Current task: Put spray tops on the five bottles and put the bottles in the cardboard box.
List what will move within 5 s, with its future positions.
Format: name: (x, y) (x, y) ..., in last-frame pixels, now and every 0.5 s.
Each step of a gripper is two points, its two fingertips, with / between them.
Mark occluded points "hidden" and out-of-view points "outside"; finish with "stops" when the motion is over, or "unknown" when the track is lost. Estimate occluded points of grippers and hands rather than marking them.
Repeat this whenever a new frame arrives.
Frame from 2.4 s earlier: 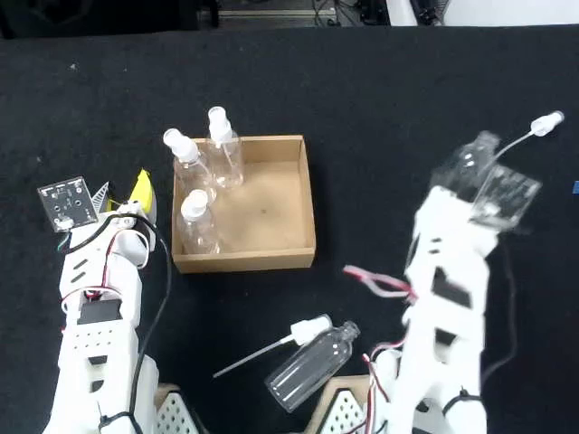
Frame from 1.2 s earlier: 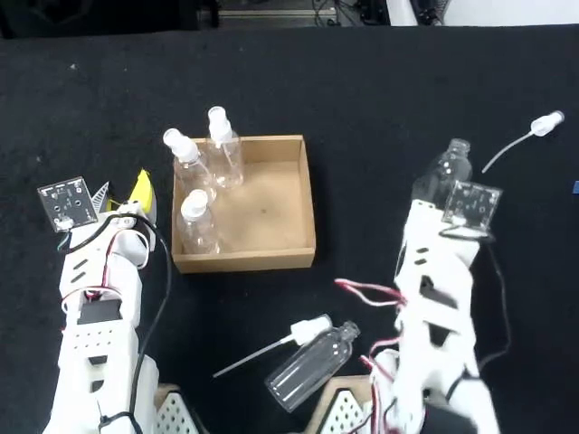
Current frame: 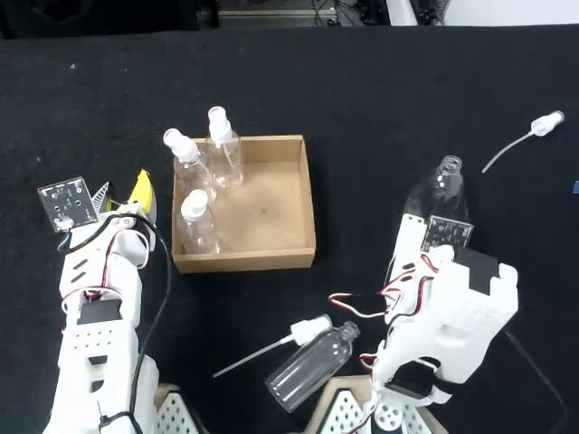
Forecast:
clear plastic bottle: (443, 194) (454, 192) (465, 190) (471, 188) stops
right gripper: (425, 183)/(463, 193) (427, 184)/(473, 197) (429, 186)/(482, 200) (446, 177)/(500, 193) (485, 153)/(531, 170) (525, 128)/(562, 146) (540, 113)/(574, 131) (531, 123)/(561, 137) (531, 128)/(558, 142) (530, 133)/(556, 148) (529, 136)/(554, 150)

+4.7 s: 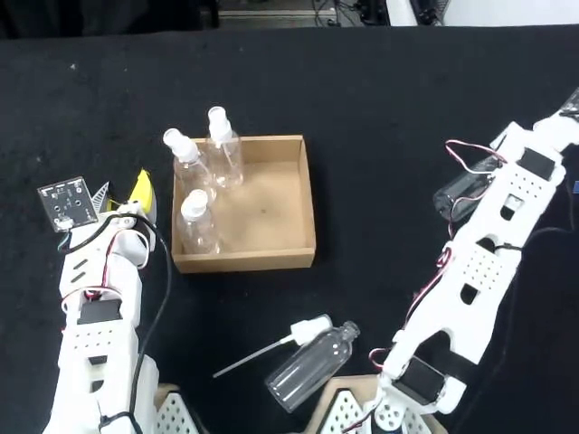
clear plastic bottle: (471, 188) (471, 188) (471, 188) (472, 193) (463, 198) stops
white spray top with tube: hidden hidden hidden (533, 135) (533, 139) (533, 139) (533, 139) (533, 139) hidden hidden (521, 141)
right gripper: (529, 136)/(555, 150) (529, 136)/(554, 149) (526, 137)/(549, 149) (534, 143)/(560, 156) (545, 148)/(571, 162) (537, 148)/(563, 161) (530, 147)/(555, 161) (529, 141)/(555, 155) (522, 136)/(548, 151) (518, 130)/(543, 147) (522, 119)/(546, 142)

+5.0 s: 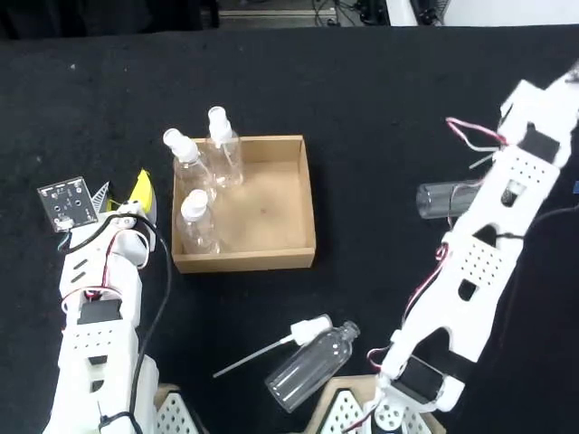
clear plastic bottle: (463, 198) (463, 198) (463, 198) (463, 198) (463, 198) (463, 198) (463, 198) (463, 198) (463, 198) (463, 198) (453, 224)
white spray top with tube: (521, 141) (521, 141) (521, 142) hidden hidden hidden (548, 179) (548, 179) (549, 181) (551, 183) (538, 199)
right gripper: (522, 119)/(546, 142) (523, 128)/(542, 149) (525, 133)/(539, 149) (519, 139)/(530, 153) (525, 154)/(536, 167) (546, 166)/(557, 181) (555, 166)/(567, 184) (553, 166)/(567, 187) (555, 169)/(569, 190) (559, 173)/(572, 192) (554, 186)/(564, 200)

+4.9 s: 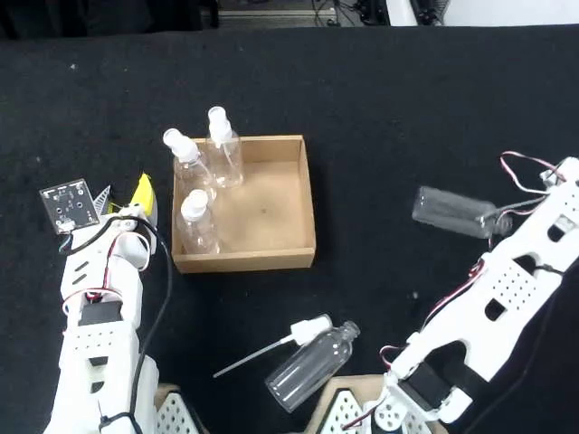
clear plastic bottle: (460, 213) (451, 236) (469, 226) (468, 227) (468, 227) (468, 227) (468, 227) (468, 227) (463, 230) (470, 224) (475, 206)
white spray top with tube: (537, 201) (538, 197) hidden hidden hidden hidden (514, 322) hidden hidden (514, 322) hidden
left gripper: (110, 185)/(145, 174) (110, 185)/(145, 174) (110, 185)/(145, 174) (110, 185)/(145, 174) (110, 185)/(145, 174) (110, 185)/(145, 174) (110, 185)/(145, 174) (110, 185)/(145, 174) (110, 185)/(145, 174) (110, 185)/(145, 174) (98, 186)/(132, 173)
right gripper: (555, 188)/(565, 203) (556, 182)/(566, 197) (563, 190)/(573, 205) (557, 221)/(569, 234) (543, 265)/(557, 275) (531, 281)/(550, 288) (513, 265)/(541, 272) (467, 247)/(505, 237) (458, 248)/(492, 234) (463, 242)/(495, 226) (469, 229)/(503, 211)

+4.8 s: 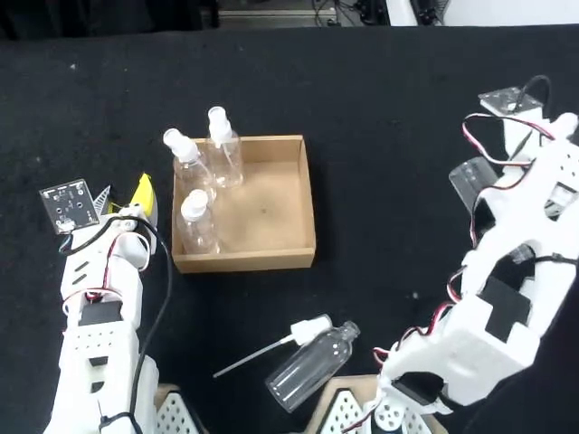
clear plastic bottle: (489, 208) (446, 203) (388, 269) (427, 278) (432, 288) (432, 288) (433, 288) (435, 287) (445, 279) stops
left gripper: (110, 185)/(145, 174) (73, 188)/(107, 172) (59, 203)/(89, 181) (71, 214)/(100, 192) stops
right gripper: (481, 228)/(514, 212) (444, 231)/(480, 210) (386, 293)/(418, 266) (422, 296)/(454, 273) (431, 302)/(469, 278) (440, 315)/(478, 291) (440, 314)/(476, 291) (432, 305)/(467, 282) (446, 300)/(469, 271) (456, 303)/(475, 272) (451, 297)/(475, 268)

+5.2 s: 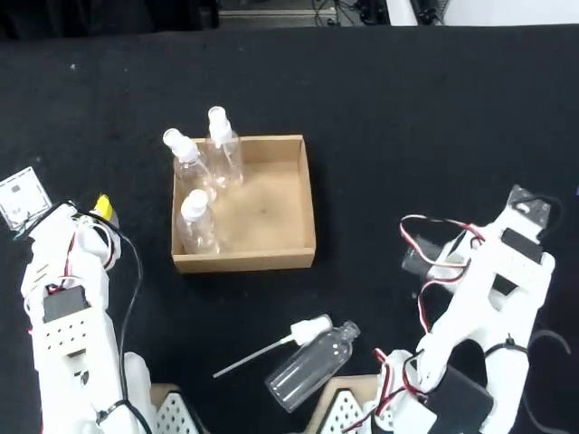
clear plastic bottle: (449, 272) (441, 290) (447, 281) (448, 279) stops
white spray top with tube: hidden (518, 322) hidden hidden hidden (508, 274) (403, 266) (362, 304) (357, 314) stops
left gripper: (75, 216)/(104, 194) (75, 216)/(104, 194) (77, 218)/(106, 197) (76, 219)/(105, 197) (75, 219)/(104, 198) (74, 220)/(103, 198) (66, 222)/(95, 200) stops
right gripper: (445, 290)/(473, 264) (483, 300)/(511, 279) (513, 299)/(540, 291) (515, 285)/(540, 282) (511, 268)/(532, 268) (508, 250)/(525, 254) (403, 245)/(421, 244) (374, 260)/(406, 255) (405, 274)/(442, 263) (445, 293)/(479, 270) (461, 295)/(486, 266)

